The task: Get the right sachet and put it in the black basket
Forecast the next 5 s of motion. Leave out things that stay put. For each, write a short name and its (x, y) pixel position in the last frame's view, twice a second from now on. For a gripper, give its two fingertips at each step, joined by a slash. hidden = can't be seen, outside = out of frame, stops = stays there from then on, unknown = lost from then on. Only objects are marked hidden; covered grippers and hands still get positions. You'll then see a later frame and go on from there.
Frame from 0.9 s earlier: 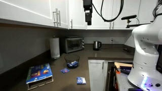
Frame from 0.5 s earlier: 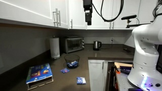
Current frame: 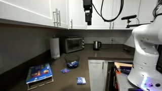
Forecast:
gripper: (90, 25)/(88, 22) (87, 28)/(85, 27) (80, 36)/(76, 37) (79, 44)/(76, 46) (79, 50)/(75, 53) (78, 57)/(74, 60) (79, 64)/(75, 67) (80, 71)/(76, 75) (80, 76)/(77, 80) (78, 78)/(77, 80) (79, 78)/(76, 81)

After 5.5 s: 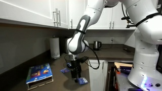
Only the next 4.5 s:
blue and white sachet: (83, 81) (84, 82) (86, 81) (86, 78) (86, 76) (83, 68) (81, 61) (78, 56) (76, 60) (74, 63)
gripper: (80, 78)/(77, 82) (83, 78)/(80, 83) (83, 80)/(82, 83) (83, 82)/(83, 82) (83, 78)/(83, 79) (80, 68)/(80, 68) (78, 60)/(78, 60) (76, 56)/(75, 56) (74, 52)/(73, 52) (75, 51)/(71, 53)

